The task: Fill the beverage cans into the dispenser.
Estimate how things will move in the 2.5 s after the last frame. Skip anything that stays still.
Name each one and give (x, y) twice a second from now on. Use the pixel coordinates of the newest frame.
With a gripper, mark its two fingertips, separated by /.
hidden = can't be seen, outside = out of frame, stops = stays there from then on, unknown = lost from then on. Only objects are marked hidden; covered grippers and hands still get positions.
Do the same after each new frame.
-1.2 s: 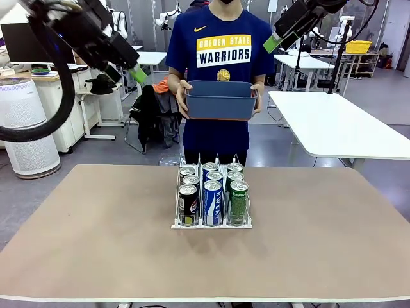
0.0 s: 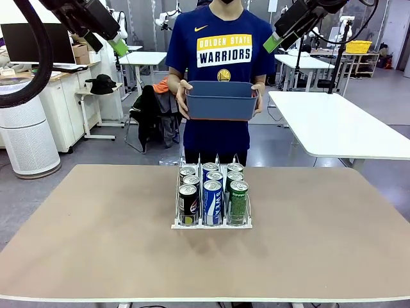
robot's left gripper: (123, 52)/(101, 48) (120, 47)/(98, 42) (121, 41)/(99, 35) stops

